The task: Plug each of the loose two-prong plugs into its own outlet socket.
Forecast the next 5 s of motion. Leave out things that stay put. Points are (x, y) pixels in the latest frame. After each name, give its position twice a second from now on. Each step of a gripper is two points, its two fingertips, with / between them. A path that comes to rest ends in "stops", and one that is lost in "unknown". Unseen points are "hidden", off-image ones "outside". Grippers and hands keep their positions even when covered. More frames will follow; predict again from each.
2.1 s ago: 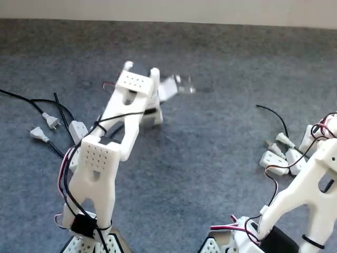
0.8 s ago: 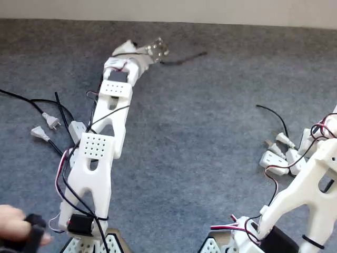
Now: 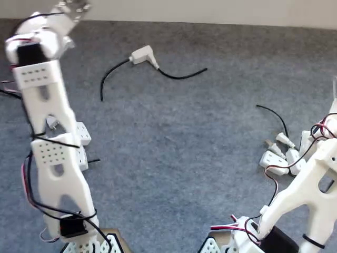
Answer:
white outlet socket with black cord: (296, 161) (296, 161) hidden (290, 162) (288, 160) hidden hidden hidden hidden hidden (125, 147)
white outlet socket with black cord: (274, 163) (274, 163) (274, 163) (271, 160) (267, 159) stops
white two-prong plug with black cord: (285, 140) (285, 140) (285, 140) (285, 139) (286, 137) hidden (274, 131) stops
left gripper: (50, 54)/(66, 62) (16, 75)/(35, 80) (7, 79)/(34, 80) (12, 84)/(40, 85) (11, 85)/(39, 86) (5, 87)/(34, 89) (0, 95)/(13, 98) (1, 103)/(24, 108) (2, 104)/(25, 110) (7, 110)/(28, 117) (13, 115)/(31, 125)
right gripper: (300, 154)/(314, 158) (295, 159)/(313, 162) (284, 163)/(304, 162) (281, 166)/(301, 162) (277, 163)/(293, 158) (262, 154)/(277, 153) (211, 133)/(226, 132) (150, 142)/(163, 147) (119, 142)/(133, 149) (133, 127)/(150, 130) (148, 112)/(168, 111)

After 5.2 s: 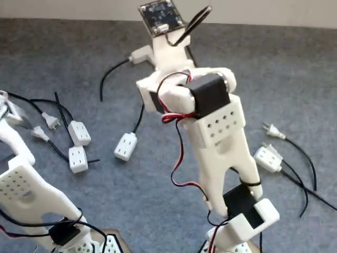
white two-prong plug with black cord: (39, 134) (39, 134) (41, 133) hidden hidden hidden hidden (25, 83) hidden hidden hidden
white outlet socket with black cord: (78, 159) (78, 159) (78, 159) (78, 157) (78, 140) stops
left gripper: (15, 117)/(32, 128) (35, 124)/(35, 138) (43, 128)/(39, 138) (41, 115)/(38, 123) outside outside outside (15, 80)/(24, 74) (69, 86)/(81, 85) (126, 104)/(135, 108) (150, 111)/(157, 117)
right gripper: (154, 105)/(175, 103) (158, 113)/(180, 109) (158, 113)/(181, 109) (158, 113)/(181, 109) (158, 113)/(181, 109) (158, 113)/(181, 109) (158, 113)/(181, 109) (164, 97)/(187, 94) (153, 106)/(173, 105) (138, 121)/(153, 120) (139, 113)/(151, 115)

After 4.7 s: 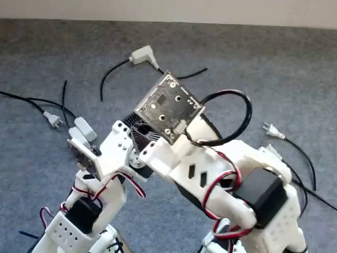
white two-prong plug with black cord: hidden hidden (162, 109) (158, 106) (157, 105) (155, 104) (149, 106) (136, 114) (128, 120) (131, 127) (129, 138)
left gripper: (148, 112)/(156, 117) (153, 111)/(159, 117) (154, 112)/(160, 117) (147, 110)/(156, 116) (146, 108)/(154, 114) (143, 108)/(152, 113) (136, 108)/(146, 112) (133, 107)/(143, 111) (135, 106)/(143, 108) (134, 119)/(143, 117) (128, 137)/(138, 139)
right gripper: (132, 126)/(145, 126) (155, 100)/(166, 101) (180, 73)/(190, 76) (185, 68)/(201, 68) (188, 84)/(211, 81) (170, 103)/(188, 106) (146, 110)/(163, 111) (140, 107)/(157, 102) (151, 95)/(171, 92) (194, 82)/(220, 81) (214, 112)/(242, 105)

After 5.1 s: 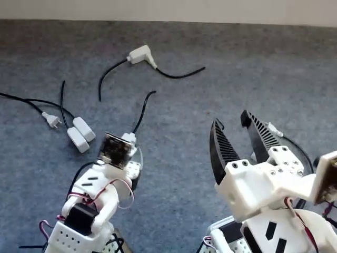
left gripper: (126, 140)/(137, 143) (122, 145)/(132, 148) (117, 150)/(127, 152) (124, 155)/(132, 158) (142, 158)/(149, 164) (143, 157)/(151, 165) (143, 155)/(153, 165) (145, 154)/(155, 165) (148, 153)/(156, 163) (153, 148)/(159, 156) (161, 137)/(168, 145)
right gripper: (216, 120)/(245, 112) (216, 128)/(244, 120) (215, 135)/(243, 129) (214, 140)/(242, 134) (214, 141)/(242, 134) (214, 142)/(242, 136) (213, 142)/(240, 137) (212, 142)/(239, 138) (212, 142)/(239, 138) (215, 142)/(242, 137) (222, 140)/(249, 137)

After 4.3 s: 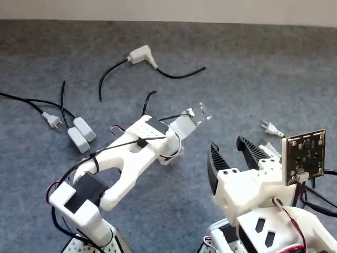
white two-prong plug with black cord: hidden hidden (175, 132) (169, 121) (164, 115) (169, 126) (167, 125) (164, 124) hidden hidden (153, 120)
left gripper: (150, 153)/(156, 160) (158, 142)/(165, 149) (166, 131)/(174, 138) (165, 116)/(174, 121) (162, 110)/(172, 114) (167, 120)/(177, 125) (165, 119)/(175, 125) (162, 118)/(172, 123) (160, 118)/(171, 122) (160, 117)/(170, 122) (151, 113)/(163, 118)
right gripper: (212, 142)/(239, 138) (219, 141)/(246, 137) (226, 139)/(253, 137) (231, 133)/(248, 132) (213, 132)/(220, 131) (161, 143)/(167, 142) (144, 137)/(150, 136) (174, 122)/(180, 121) (166, 121)/(172, 120) (148, 123)/(154, 122) (185, 105)/(192, 104)

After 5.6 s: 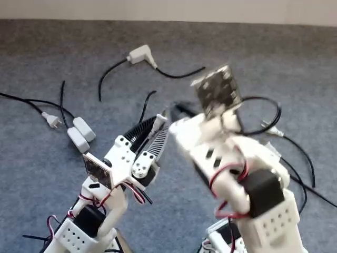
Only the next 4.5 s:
white two-prong plug with black cord: (158, 123) (157, 122) (155, 121) (154, 120) (153, 119) (131, 114) (117, 109) hidden hidden hidden
left gripper: (156, 117)/(168, 121) (155, 116)/(167, 120) (153, 115)/(165, 119) (151, 114)/(164, 118) (151, 113)/(163, 117) (128, 108)/(141, 110) (112, 105)/(125, 107) (106, 111)/(118, 115) (105, 122)/(114, 130) (113, 133)/(117, 142)
right gripper: (171, 105)/(177, 104) (157, 120)/(163, 119) (153, 114)/(159, 113) (149, 108)/(155, 107) (181, 105)/(187, 104) (203, 107)/(208, 105) (214, 131)/(221, 130) (219, 157)/(225, 156) (219, 164)/(225, 164) (219, 164)/(225, 164)

